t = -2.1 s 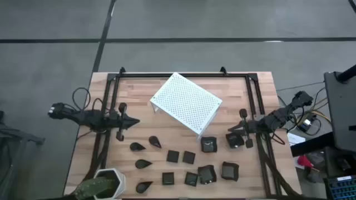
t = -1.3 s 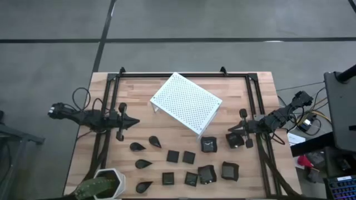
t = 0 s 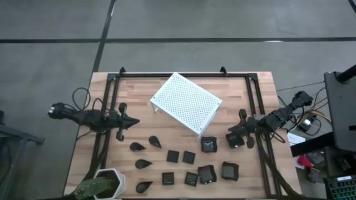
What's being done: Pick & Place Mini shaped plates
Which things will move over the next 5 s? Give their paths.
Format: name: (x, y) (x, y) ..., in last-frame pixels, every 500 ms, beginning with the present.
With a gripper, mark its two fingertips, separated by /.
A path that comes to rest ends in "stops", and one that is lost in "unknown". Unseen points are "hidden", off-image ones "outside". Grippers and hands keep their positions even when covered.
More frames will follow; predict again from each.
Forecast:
robot's right gripper: (228, 130)/(228, 130) (228, 133)/(228, 133) (222, 140)/(222, 138) (235, 148)/(234, 146) (237, 151)/(236, 147) (237, 152)/(237, 145) (237, 151)/(236, 146) (236, 151)/(236, 147) (235, 149)/(235, 147) (235, 148)/(235, 148) (231, 147)/(231, 147)

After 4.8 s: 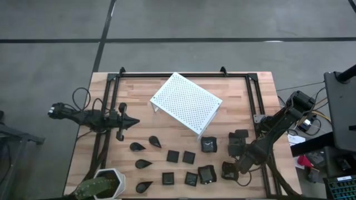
black wavy square dish: (236, 139) (227, 137) (220, 116) (211, 104) (209, 103) (207, 102) (207, 103) (206, 105) stops
robot's right gripper: (234, 148)/(234, 148) (223, 144)/(223, 144) (215, 122)/(215, 122) (206, 110)/(206, 110) (200, 109)/(200, 109) (200, 112)/(200, 112) (200, 112)/(200, 112) (198, 112)/(199, 109) (198, 123)/(199, 119) (207, 148)/(207, 145) (209, 156)/(208, 151)

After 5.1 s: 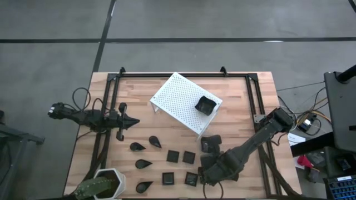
black wavy square dish: (209, 144) (209, 144) (209, 144) (209, 144) (209, 144) (209, 143) (210, 143) (210, 149) (208, 140) (205, 127) (202, 114)
robot's right gripper: (209, 156)/(208, 151) (207, 157)/(207, 154) (210, 156)/(209, 152) (210, 154)/(210, 152) (208, 153)/(208, 151) (208, 152)/(208, 151) (209, 151)/(209, 151) (209, 156)/(209, 156) (211, 156)/(211, 156) (203, 135)/(203, 135) (200, 115)/(200, 115)

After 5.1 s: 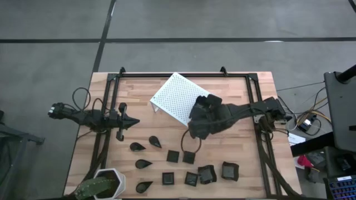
black wavy square dish: (202, 112) (205, 106) (207, 102) stops
robot's right gripper: (200, 113)/(200, 113) (203, 109)/(203, 109) (204, 109)/(204, 109) (204, 109)/(204, 109) (203, 109)/(203, 109) (203, 111)/(204, 108) (202, 120)/(203, 116) (202, 151)/(201, 147) (217, 171)/(217, 167) (224, 182)/(224, 179) (229, 184)/(229, 179)

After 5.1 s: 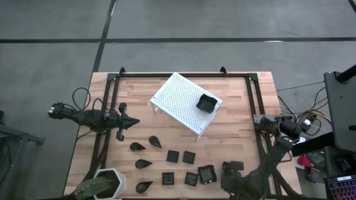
black wavy square dish: (230, 171) (230, 171) (230, 172) (232, 166) (233, 161) (221, 147) (208, 125) (203, 106) (205, 100) (207, 101) (207, 102)
robot's right gripper: (229, 185)/(229, 180) (230, 186)/(230, 182) (228, 183)/(228, 181) (229, 178)/(229, 178) (230, 171)/(230, 171) (218, 158)/(218, 158) (202, 133)/(202, 133) (199, 111)/(199, 111) (201, 105)/(201, 105) (203, 107)/(203, 107) (203, 108)/(203, 107)

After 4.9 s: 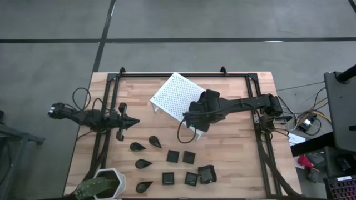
robot's right gripper: (203, 108)/(203, 107) (202, 110)/(203, 106) (202, 127)/(203, 123) (201, 164)/(200, 161) (207, 185)/(206, 182) (208, 190)/(208, 187) (208, 187)/(208, 184) (210, 184)/(209, 181) (210, 182)/(210, 182) (211, 179)/(211, 179) (210, 173)/(210, 173)

